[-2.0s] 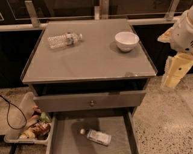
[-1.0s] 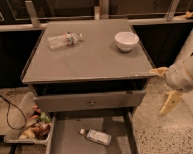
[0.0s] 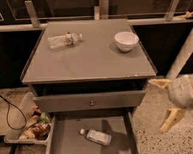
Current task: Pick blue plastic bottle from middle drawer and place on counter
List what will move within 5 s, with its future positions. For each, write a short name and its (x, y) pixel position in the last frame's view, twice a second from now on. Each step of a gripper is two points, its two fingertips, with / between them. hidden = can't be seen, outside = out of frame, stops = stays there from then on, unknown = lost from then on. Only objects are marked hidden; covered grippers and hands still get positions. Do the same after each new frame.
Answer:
robot gripper with yellow fingers: (149, 81)/(161, 131) (137, 104)/(146, 153) (135, 105)/(141, 153) (127, 106)/(130, 152) (119, 107)/(119, 149) (114, 107)/(111, 148) (112, 111)/(109, 151) (110, 117)/(106, 153) (109, 121)/(103, 153) (108, 125)/(100, 153) (107, 126)/(99, 153)

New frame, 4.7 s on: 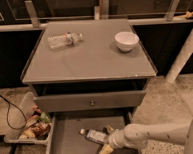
blue-labeled plastic bottle: (96, 137) (96, 137) (96, 137) (95, 138) (96, 138) (98, 138) (102, 137) (105, 127) (108, 113) (108, 108) (110, 93)
robot gripper with yellow fingers: (107, 126)/(99, 153) (105, 128)/(99, 153) (103, 131)/(98, 149) (103, 133)/(99, 147) (103, 133)/(100, 147) (105, 132)/(103, 147) (109, 130)/(109, 147) (112, 119)/(113, 138) (115, 104)/(116, 123) (116, 99)/(117, 118) (118, 82)/(120, 103)

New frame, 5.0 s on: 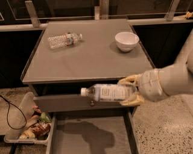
blue-labeled plastic bottle: (110, 93) (111, 76) (112, 72) (108, 66) (103, 53) (99, 49) (95, 46) (93, 46) (91, 48) (90, 49) (90, 50)
robot gripper with yellow fingers: (118, 82)/(120, 103) (121, 65)/(123, 87) (121, 62)/(124, 84) (117, 57)/(118, 77) (113, 46)/(112, 63) (108, 44)/(106, 59) (104, 42)/(100, 54) (101, 42)/(98, 54) (100, 44)/(96, 55) (99, 45)/(95, 55) (99, 45)/(95, 56)

